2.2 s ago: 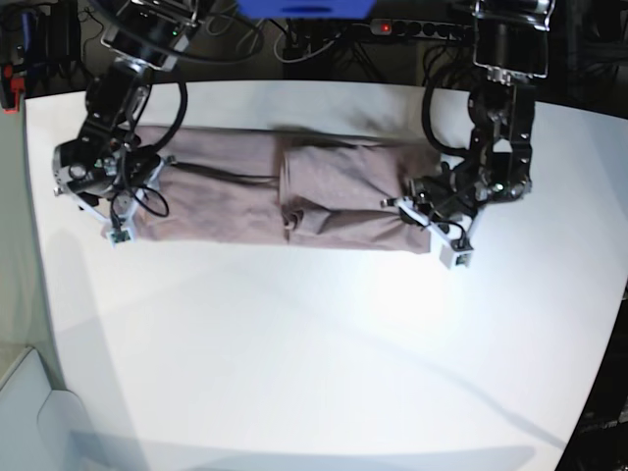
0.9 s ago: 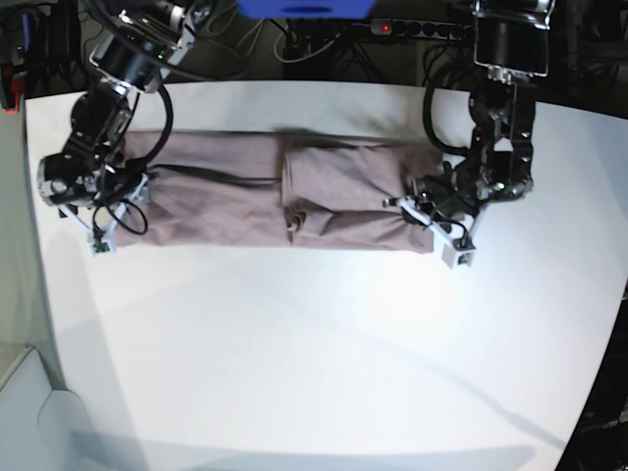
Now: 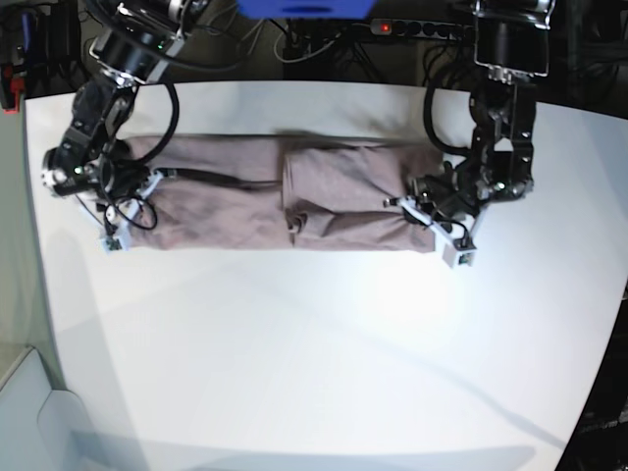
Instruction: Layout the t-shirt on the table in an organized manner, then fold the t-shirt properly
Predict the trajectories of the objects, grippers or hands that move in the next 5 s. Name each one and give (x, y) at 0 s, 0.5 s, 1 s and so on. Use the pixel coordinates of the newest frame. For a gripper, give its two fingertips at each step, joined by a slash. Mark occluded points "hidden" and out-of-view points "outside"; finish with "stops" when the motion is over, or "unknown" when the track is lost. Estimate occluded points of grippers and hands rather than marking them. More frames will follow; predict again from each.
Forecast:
mauve t-shirt: (279, 192) (286, 188) (293, 184) (298, 181) stops
robot's left gripper: (412, 208)/(412, 208) (430, 215)/(429, 215) (483, 203)/(483, 203) (428, 215)/(427, 215) (432, 206)/(420, 207) (434, 240)/(412, 241) (366, 196)/(326, 186) (351, 169)/(305, 146) (348, 165)/(303, 136) (347, 155)/(304, 125) (326, 152)/(326, 152)
robot's right gripper: (148, 189)/(144, 189) (139, 203)/(134, 204) (137, 205)/(132, 206) (151, 205)/(146, 207) (151, 205)/(146, 206) (150, 205)/(146, 207) (150, 206)/(146, 207) (152, 206)/(148, 208) (153, 207)/(148, 209) (153, 208)/(149, 210) (152, 213)/(148, 215)

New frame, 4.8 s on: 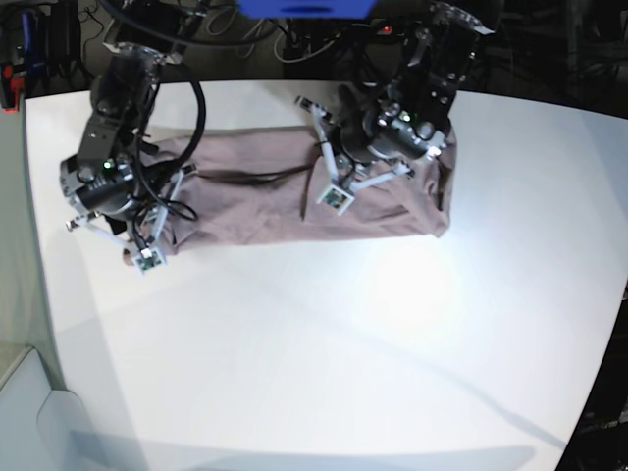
robot's left gripper: (327, 149)/(327, 149) (328, 193)/(327, 192) (297, 225)/(296, 225) (318, 210)/(313, 208) (316, 202)/(292, 189) (338, 144)/(316, 132) (343, 115)/(317, 105) (350, 116)/(323, 112) (375, 118)/(345, 120) (360, 122)/(346, 123) (327, 142)/(324, 143)
robot's right gripper: (152, 214)/(148, 215) (152, 213)/(148, 215) (152, 217)/(147, 219) (157, 221)/(153, 223) (158, 221)/(154, 223) (157, 225)/(152, 227) stops

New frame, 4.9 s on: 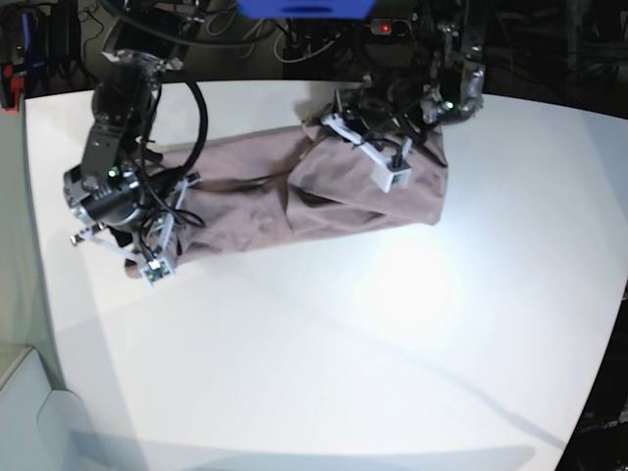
mauve t-shirt: (292, 186) (289, 188) (285, 189) (283, 189) (290, 196) (319, 190) (332, 184) (334, 185) (339, 185) (347, 184) (351, 187)
robot's left gripper: (331, 127)/(327, 127) (313, 185)/(310, 186) (292, 163)/(257, 159) (344, 187)/(307, 190) (394, 177)/(361, 187) (392, 176)/(359, 186) (394, 177)/(361, 187) (390, 190)/(365, 196) (432, 174)/(416, 180) (466, 167)/(466, 167) (435, 168)/(434, 168)
robot's right gripper: (157, 225)/(152, 227) (154, 226)/(150, 228) (154, 226)/(150, 228) (153, 228)/(148, 230) (175, 245)/(171, 248) (288, 222)/(284, 226) (363, 181)/(360, 186) (362, 190)/(360, 194) (356, 199)/(353, 203) (382, 192)/(380, 197) (405, 180)/(404, 185)

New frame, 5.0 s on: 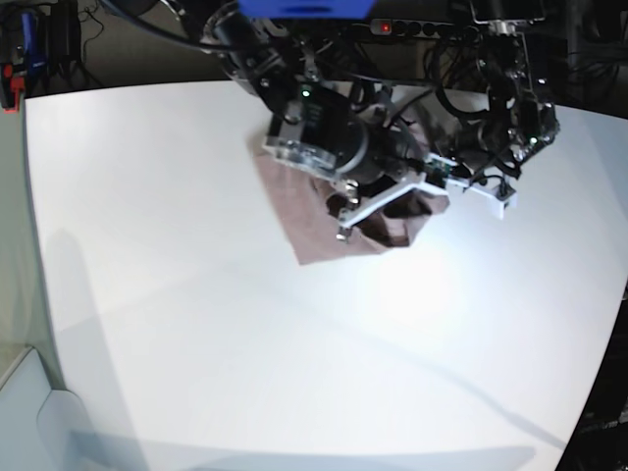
mauve t-shirt: (351, 187) (361, 177) (363, 177) (364, 176) (364, 175) (365, 175) (365, 175) (365, 175) (365, 175) (347, 184) (298, 196)
robot's left gripper: (435, 168)/(434, 168) (449, 167)/(449, 167) (465, 157)/(465, 157) (478, 155)/(478, 155) (480, 151)/(480, 151) (483, 145)/(483, 145) (505, 143)/(492, 151) (478, 148)/(446, 171) (460, 157)/(425, 181) (399, 198)/(393, 199) (349, 258)/(344, 252)
robot's right gripper: (405, 180)/(404, 185) (432, 159)/(431, 164) (429, 170)/(428, 175) (423, 176)/(422, 181) (434, 155)/(429, 187) (407, 183)/(386, 227) (290, 217)/(263, 248) (218, 202)/(189, 229) (206, 205)/(177, 233) (155, 234)/(123, 256) (73, 235)/(39, 248)

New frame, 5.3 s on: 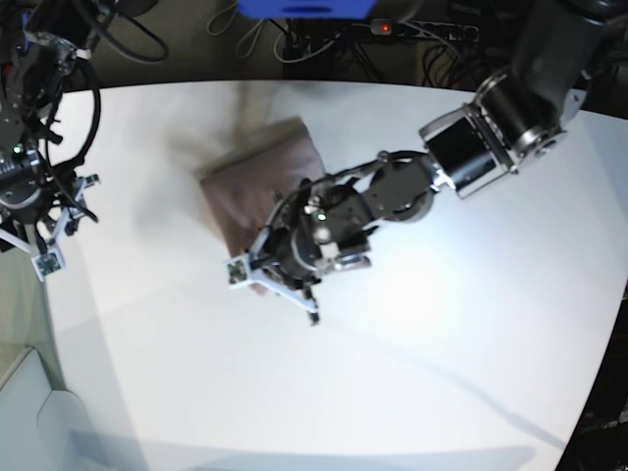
mauve t-shirt: (269, 203) (260, 203) (260, 211) (260, 220) (260, 226) (264, 226) (269, 226) (275, 224) stops
robot's left gripper: (272, 271)/(270, 263) (254, 254)/(255, 247) (241, 295)/(252, 239) (254, 345)/(251, 283) (265, 373)/(258, 310) (402, 375)/(368, 324) (534, 271)/(490, 230) (583, 227)/(535, 194) (582, 217)/(534, 182) (594, 184)/(544, 150) (600, 175)/(549, 143)
robot's right gripper: (72, 229)/(38, 242) (66, 214)/(32, 226) (71, 212)/(37, 224) (77, 211)/(43, 223) (82, 209)/(47, 221) (122, 220)/(87, 235) (192, 205)/(160, 221) (248, 164)/(218, 185) (225, 231)/(199, 246) (265, 260)/(264, 260) (255, 264)/(254, 264)

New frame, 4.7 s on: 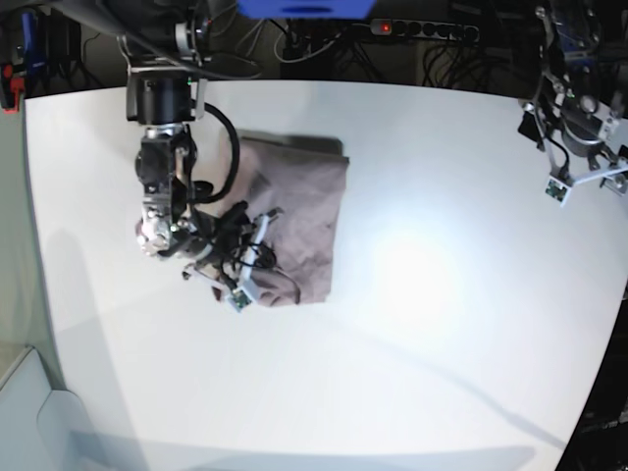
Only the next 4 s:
mauve t-shirt: (279, 222) (275, 222) (271, 230) (258, 239) stops
robot's left gripper: (597, 178)/(547, 146) (602, 176)/(551, 144) (600, 175)/(550, 143) (595, 167)/(545, 134) (583, 146)/(537, 106) (602, 101)/(551, 71) (527, 29)/(525, 28) outside outside
robot's right gripper: (268, 259)/(268, 259) (240, 288)/(240, 289) (332, 175)/(331, 175) (291, 156)/(290, 156) (250, 164)/(250, 165) (213, 71)/(212, 71) (213, 8)/(213, 9) outside outside

